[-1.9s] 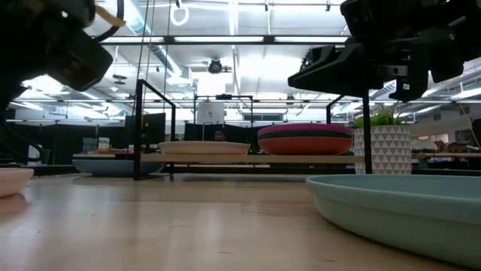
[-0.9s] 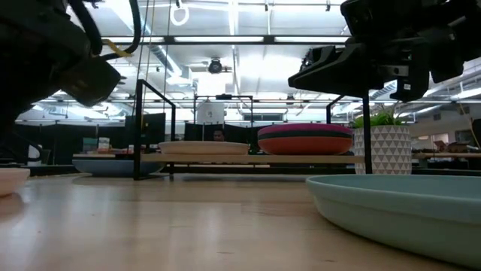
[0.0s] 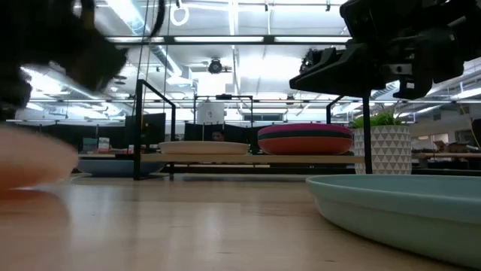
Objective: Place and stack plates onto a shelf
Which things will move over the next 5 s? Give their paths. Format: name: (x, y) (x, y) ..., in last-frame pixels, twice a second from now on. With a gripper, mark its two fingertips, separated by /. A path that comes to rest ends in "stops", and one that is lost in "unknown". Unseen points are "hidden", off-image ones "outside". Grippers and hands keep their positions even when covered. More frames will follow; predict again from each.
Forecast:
peach plate: (11, 158) (207, 57) (205, 107) (207, 133) (207, 140) (207, 142) (207, 142) (207, 142) stops
robot's left gripper: outside (191, 22)/(191, 21) (201, 102)/(201, 102) (199, 125)/(198, 125) (204, 112)/(202, 111) (190, 128)/(189, 130) (191, 129)/(190, 131) (188, 135)/(188, 137) (203, 118)/(203, 119) (194, 127)/(194, 129) (221, 133)/(218, 133)
robot's right gripper: (296, 86)/(291, 85) (318, 92)/(311, 94) (338, 94)/(331, 95) (352, 91)/(345, 92) (355, 93)/(348, 94) stops

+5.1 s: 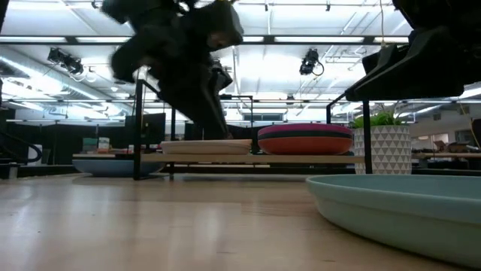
pale green plate: (451, 215) (451, 215) (451, 215) (451, 215) (412, 148) (373, 80) (335, 29) (318, 17) (284, 24) (232, 71) (224, 104)
robot's left gripper: (226, 137)/(223, 137) (236, 116)/(232, 117) (215, 96)/(210, 96) (212, 106)/(208, 106) (212, 84)/(196, 92) (242, 52)/(220, 78) (262, 52)/(244, 81) (253, 56)/(248, 64) (227, 29)/(223, 35) (218, 78)/(218, 81) (216, 109)/(216, 113)
robot's right gripper: (354, 96)/(347, 97) (360, 94)/(353, 97) (399, 132)/(389, 137) (411, 184)/(395, 185) (389, 183)/(388, 183) (343, 133)/(343, 133) (306, 106)/(306, 106) (301, 102)/(301, 105) (303, 33)/(301, 48) (326, 24)/(326, 33) (342, 20)/(339, 32)

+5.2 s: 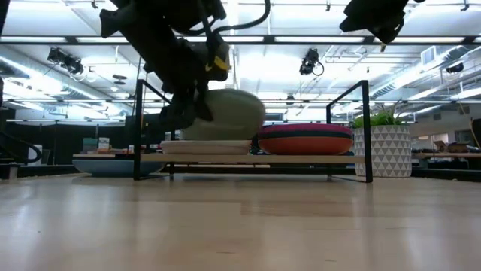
pale green plate: (220, 117) (214, 127) (207, 137) (206, 140) stops
coral plate: hidden hidden hidden hidden hidden hidden hidden hidden hidden (475, 125) (450, 80)
robot's left gripper: (214, 113)/(213, 120) (219, 112)/(217, 121) (216, 128)/(216, 138) (228, 111)/(229, 120) (230, 110)/(231, 121) (231, 116)/(234, 122) (254, 95)/(253, 97) (230, 76)/(223, 77) (220, 54)/(210, 53) (247, 79)/(227, 91) (301, 38)/(279, 74)
robot's right gripper: (346, 18)/(343, 30) (346, 17)/(343, 29) (345, 18)/(342, 30) (345, 18)/(342, 30) (350, 14)/(346, 26) (354, 11)/(349, 23) (437, 65)/(421, 80) outside outside outside (418, 117)/(418, 118)

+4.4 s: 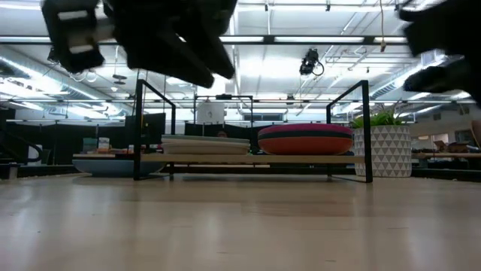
coral plate: (479, 134) (455, 89) (427, 52) (387, 46) (333, 62) (270, 92) (219, 117) (216, 124) (211, 131) (208, 135) (208, 135)
robot's left gripper: (233, 74)/(215, 82) (293, 45)/(269, 77) (331, 44)/(315, 86) (323, 53)/(318, 65) (292, 41)/(288, 48) (237, 88)/(236, 91) (225, 117)/(225, 121) (227, 96)/(227, 103) (232, 93)/(233, 97) (240, 98)/(241, 102) (209, 55)/(208, 55)
robot's right gripper: outside (430, 118)/(430, 118) (382, 114)/(382, 114) (346, 112)/(346, 114) (332, 55)/(331, 65) (354, 29)/(352, 37) (365, 52)/(363, 60) (364, 47)/(362, 56) (365, 45)/(362, 54) stops

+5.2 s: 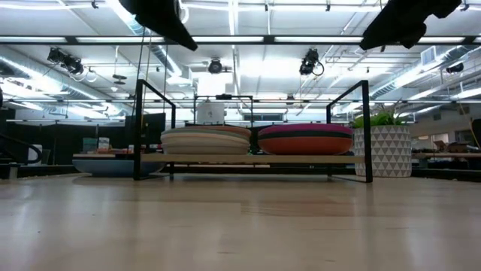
robot's left gripper: (197, 48)/(197, 48) (176, 42)/(176, 41) (122, 60)/(122, 59) (103, 99)/(103, 99) (111, 122)/(112, 122) (97, 134)/(100, 134) (93, 151)/(96, 153) (103, 157)/(104, 158) (101, 157)/(106, 160) (110, 166)/(113, 169) (111, 168)/(111, 168)
robot's right gripper: (366, 40)/(363, 48) (374, 63)/(370, 70) (370, 49)/(365, 57) (359, 31)/(351, 39) (369, 42)/(359, 49) (371, 41)/(361, 47) (375, 54)/(364, 58) (380, 54)/(367, 59) stops

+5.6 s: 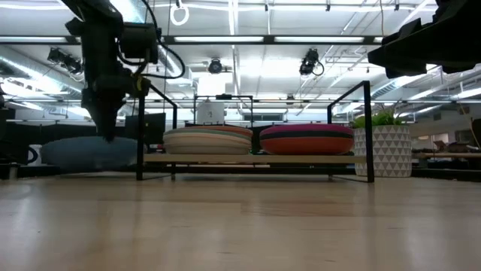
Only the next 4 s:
blue plate: (92, 154) (95, 132) (92, 101) (107, 72) (165, 53) (233, 62) (271, 92) (296, 108) (302, 119)
robot's left gripper: (112, 142)/(112, 142) (115, 116)/(115, 116) (109, 82)/(109, 82) (120, 51)/(120, 51) (166, 33)/(166, 33) (227, 44)/(227, 44) (280, 66)/(280, 66) (288, 93)/(288, 93) (286, 110)/(286, 110)
robot's right gripper: (382, 55)/(369, 60) (385, 54)/(371, 60) (385, 58)/(371, 63) (385, 58)/(371, 63) (385, 57)/(371, 63) (380, 80)/(368, 85) (411, 73)/(396, 82) (422, 67)/(407, 76) (434, 63)/(416, 74)

